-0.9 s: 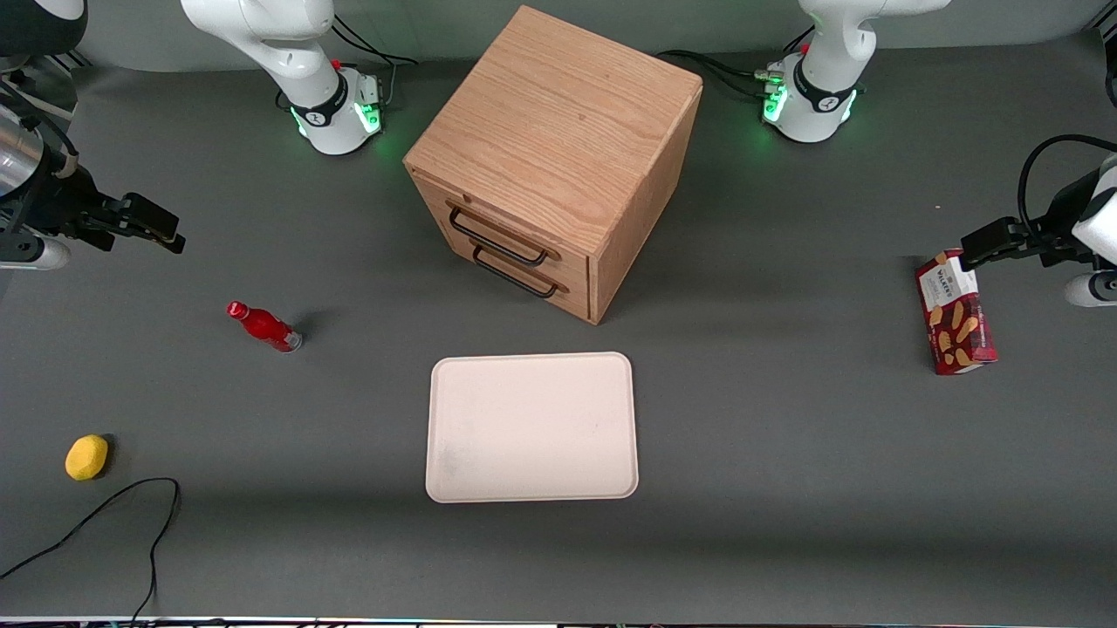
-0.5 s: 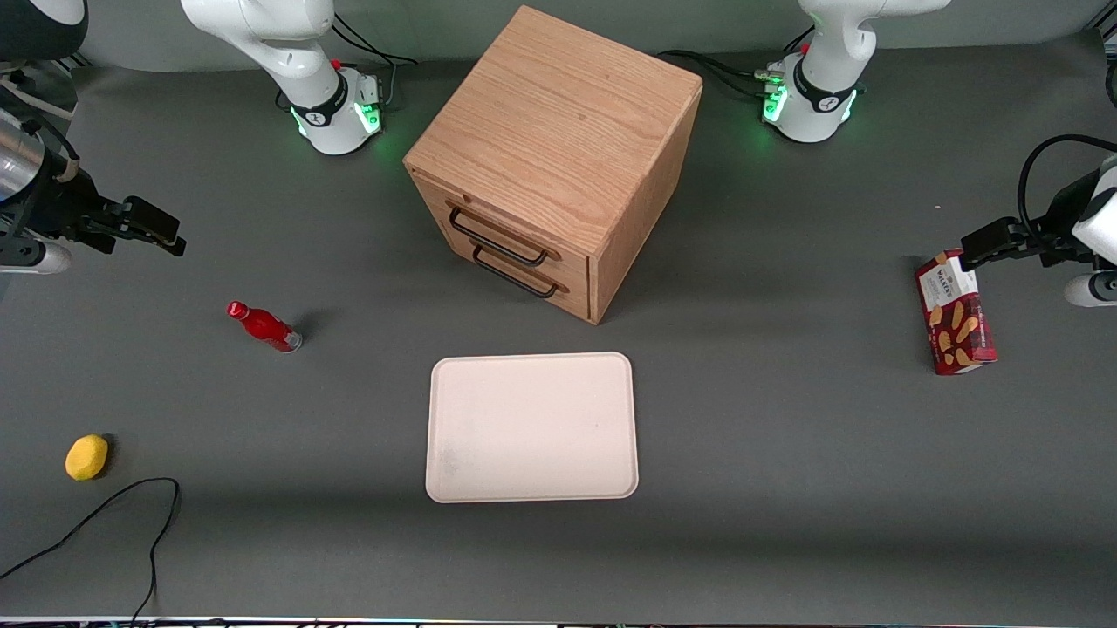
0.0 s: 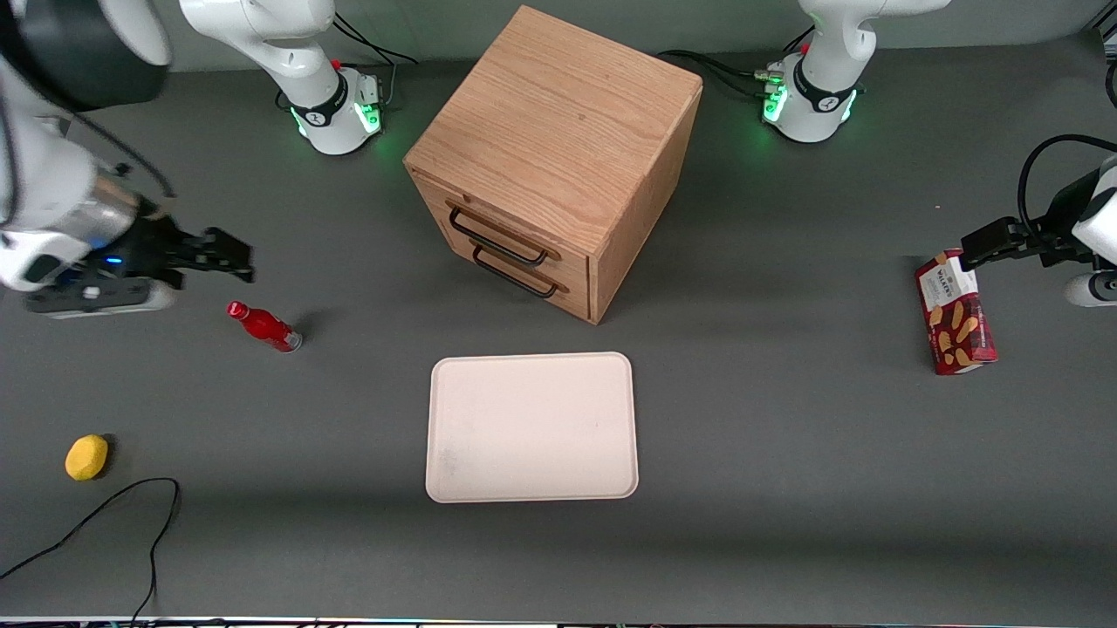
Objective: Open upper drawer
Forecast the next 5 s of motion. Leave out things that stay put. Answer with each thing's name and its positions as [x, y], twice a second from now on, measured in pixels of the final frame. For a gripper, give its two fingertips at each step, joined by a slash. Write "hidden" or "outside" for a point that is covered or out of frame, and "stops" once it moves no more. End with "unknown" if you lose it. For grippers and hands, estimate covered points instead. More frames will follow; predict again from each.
upper wooden drawer with black handle: [546, 173] [546, 173] [546, 173] [546, 173] [546, 173] [546, 173] [535, 189] [506, 232] [490, 257] [474, 281] [464, 295]
gripper: [186, 283]/[251, 277] [318, 283]/[374, 242] [425, 281]/[458, 227] [452, 291]/[478, 240] [469, 284]/[492, 233] [473, 288]/[496, 239] [461, 314]/[486, 264] [419, 355]/[450, 307] [390, 389]/[423, 341] [362, 413]/[398, 366] [352, 423]/[390, 376]

